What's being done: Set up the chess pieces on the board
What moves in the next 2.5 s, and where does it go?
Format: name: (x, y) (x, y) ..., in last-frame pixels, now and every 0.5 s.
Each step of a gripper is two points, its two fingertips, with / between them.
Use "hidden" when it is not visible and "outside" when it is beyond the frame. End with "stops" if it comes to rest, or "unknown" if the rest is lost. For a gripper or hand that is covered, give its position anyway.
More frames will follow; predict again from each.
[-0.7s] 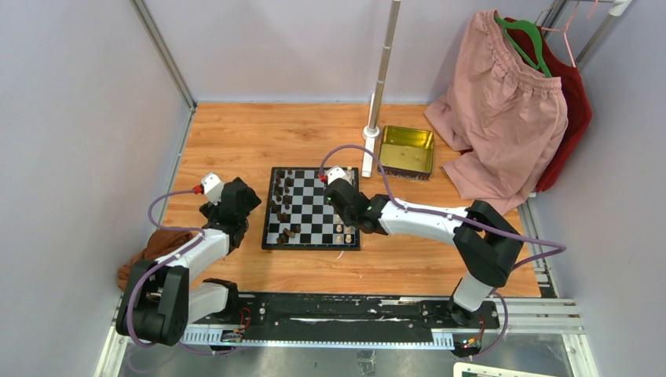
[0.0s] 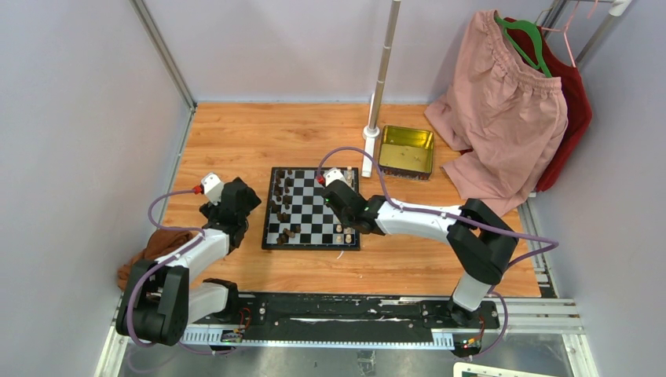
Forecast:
left gripper: (202, 208)/(237, 179) (202, 208)/(237, 179) (202, 208)/(237, 179) (202, 208)/(237, 179) (197, 202)/(233, 174) (199, 193)/(240, 169)
right gripper: (329, 202)/(338, 196) (329, 203)/(338, 196) (329, 203)/(338, 197) (330, 201)/(340, 195) (377, 165)/(389, 162) (409, 149)/(422, 148)

